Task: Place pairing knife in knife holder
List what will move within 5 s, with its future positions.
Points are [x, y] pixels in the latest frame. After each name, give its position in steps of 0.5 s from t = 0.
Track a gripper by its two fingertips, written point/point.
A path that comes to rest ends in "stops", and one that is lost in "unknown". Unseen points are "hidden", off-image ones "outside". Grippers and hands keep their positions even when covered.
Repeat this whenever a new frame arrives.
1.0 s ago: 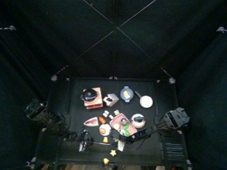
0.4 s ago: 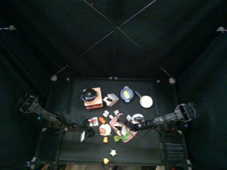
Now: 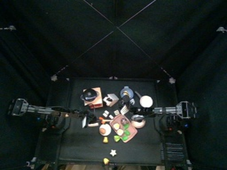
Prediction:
small paring knife: [104, 121] [101, 109] [97, 105] [99, 106] [101, 106] [103, 105] [103, 105] [103, 104] [104, 104] [105, 103] [108, 102]
left gripper: [100, 122]/[100, 120] [99, 110]/[99, 108] [95, 107]/[94, 105] [98, 107]/[97, 105] [100, 107]/[99, 105] [101, 107]/[101, 105] [102, 107]/[101, 105] [101, 106]/[101, 104] [102, 106]/[102, 104] [104, 105]/[103, 103] [107, 104]/[106, 102]
right gripper: [119, 110]/[117, 104] [119, 104]/[118, 98] [118, 103]/[117, 97] [116, 102]/[115, 96] [115, 102]/[114, 96] [114, 102]/[113, 96] stops

